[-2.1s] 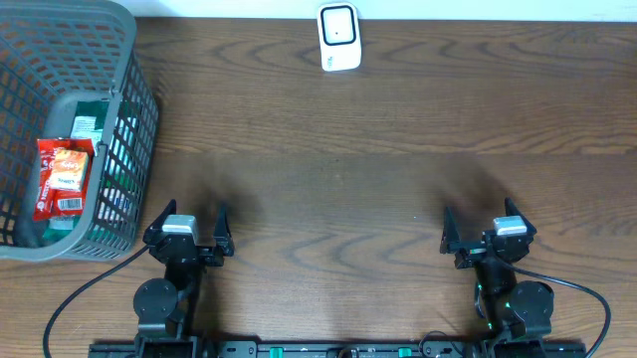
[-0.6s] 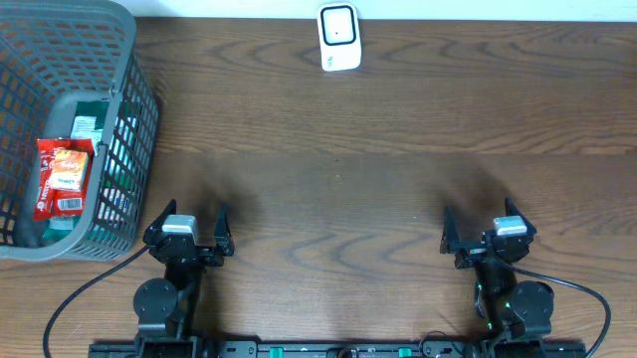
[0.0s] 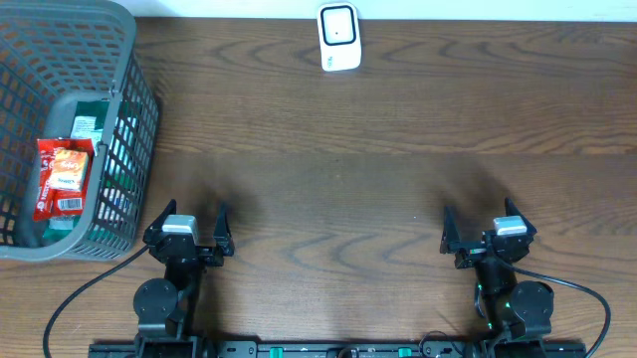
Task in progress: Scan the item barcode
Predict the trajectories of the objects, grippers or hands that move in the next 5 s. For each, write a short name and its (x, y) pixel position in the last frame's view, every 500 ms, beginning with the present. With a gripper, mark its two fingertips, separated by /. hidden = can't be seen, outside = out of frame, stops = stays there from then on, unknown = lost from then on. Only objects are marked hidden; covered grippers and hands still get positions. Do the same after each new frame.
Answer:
robot's left gripper: (178, 202)/(223, 205) (180, 202)/(225, 204) (139, 216)/(195, 216) (78, 132)/(146, 123) outside/(46, 148) (33, 202)/(81, 165) (65, 207)/(107, 173) (80, 201)/(123, 177) (105, 202)/(142, 185) (112, 204)/(139, 189) (106, 214)/(143, 191)

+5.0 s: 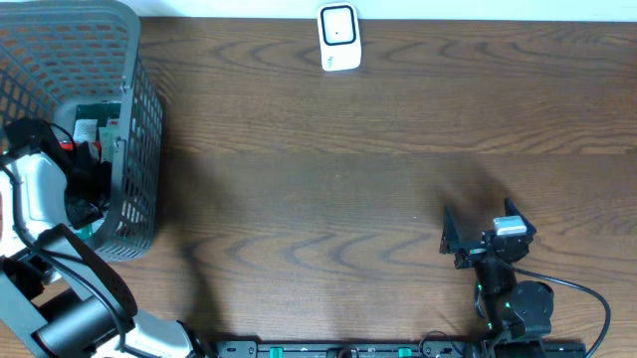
green-lidded jar: hidden hidden (78, 179) (48, 85) (231, 119) (352, 164) (361, 187) stops
robot's left gripper: (105, 213)/(142, 190) (116, 215)/(142, 197) (57, 176)/(89, 157) (15, 94)/(57, 79) (252, 108)/(274, 111) (359, 171)/(379, 171) (350, 183)/(372, 184) (341, 174)/(373, 177) (318, 124)/(358, 135) (182, 108)/(242, 112) outside/(51, 132)

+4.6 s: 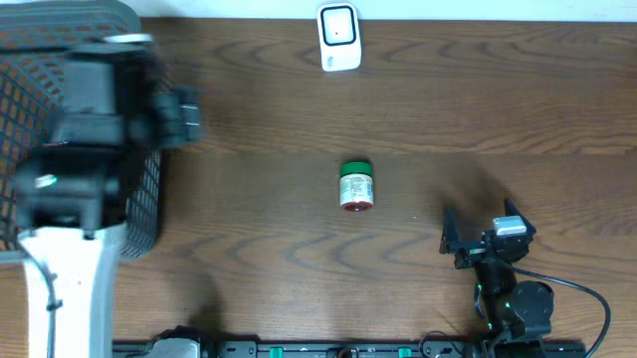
red snack pouch: hidden hidden (76, 181) (76, 181) (74, 182) (73, 182) (73, 181) (72, 181) (70, 181) (68, 180) (59, 173)
robot's left gripper: (114, 110)/(180, 101) outside/(57, 141) (40, 186)/(92, 170) (49, 197)/(96, 178) (56, 198)/(96, 182) (56, 183)/(75, 175) (39, 187)/(87, 167) (50, 194)/(97, 175) (36, 185)/(87, 167) (39, 192)/(90, 176) (54, 184)/(70, 179)

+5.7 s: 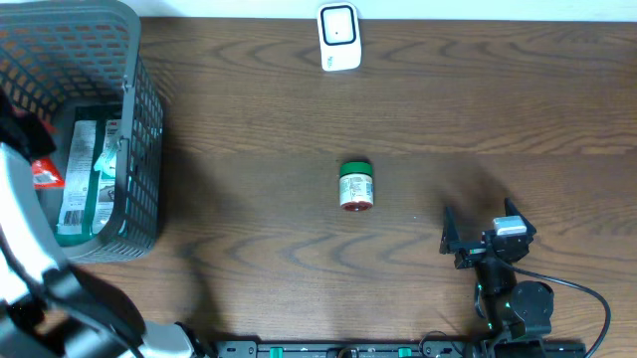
red snack pouch: (32, 149) (132, 112) (219, 123) (295, 176) stops
pale mint packet: (115, 154) hidden hidden (115, 154) hidden hidden (115, 154) (114, 156) (107, 164) (104, 165) (103, 169)
robot's left gripper: (11, 149)/(29, 141) (68, 86)/(91, 79) (252, 140)/(268, 138) (278, 172)/(310, 170) (277, 157)/(316, 155) (49, 93)/(114, 65) (31, 138)/(81, 115) (94, 148)/(136, 133) (92, 153)/(112, 146) (71, 146)/(115, 131) (90, 163)/(134, 152)

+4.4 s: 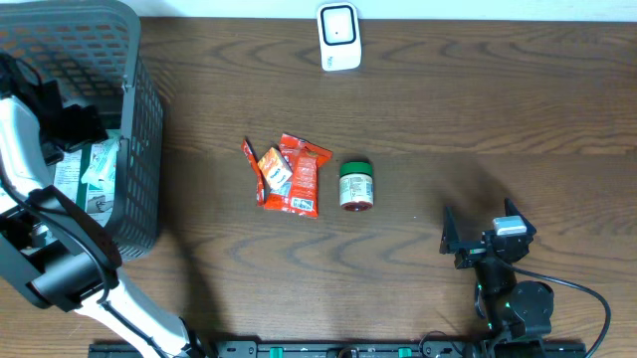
large green and white package: (86, 179) (86, 179) (86, 179) (86, 179) (86, 179) (82, 174) (62, 151) (53, 117) (70, 88) (146, 130) (222, 173)
pale mint packet: (105, 164) (103, 168) (100, 171) (95, 183) (93, 192) (88, 187) (66, 169) (47, 128) (52, 84) (139, 133) (226, 181)
robot's left gripper: (65, 152)/(107, 135) (87, 161)/(132, 149) (101, 163)/(121, 157) (71, 186)/(97, 176) (68, 187)/(115, 170) (81, 185)/(113, 174) (87, 175)/(93, 172) (7, 112)/(17, 107) (96, 89)/(110, 87) (234, 150)/(243, 149) (238, 182)/(269, 177)

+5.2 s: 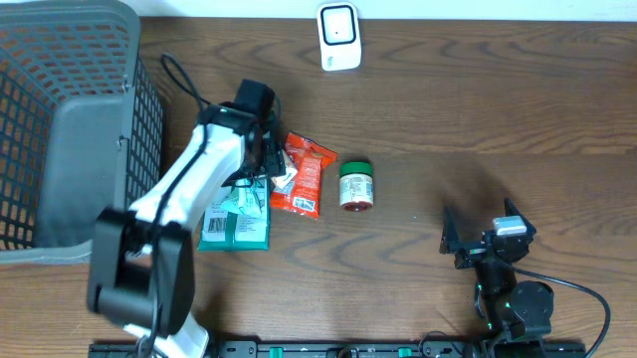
robot's left gripper: (238, 177)/(274, 170) (249, 174)/(253, 173) (242, 182)/(250, 180) (232, 190)/(240, 188) (213, 179)/(246, 172) (198, 163)/(241, 153) stops
robot's right gripper: (447, 206)/(501, 199) (447, 206)/(501, 199) (447, 206)/(501, 199) (447, 206)/(501, 199) (447, 206)/(501, 199) (435, 210)/(486, 198) (439, 161)/(493, 159) (375, 145)/(421, 153) (346, 157)/(387, 159) (338, 164)/(378, 164) (336, 173)/(374, 172)

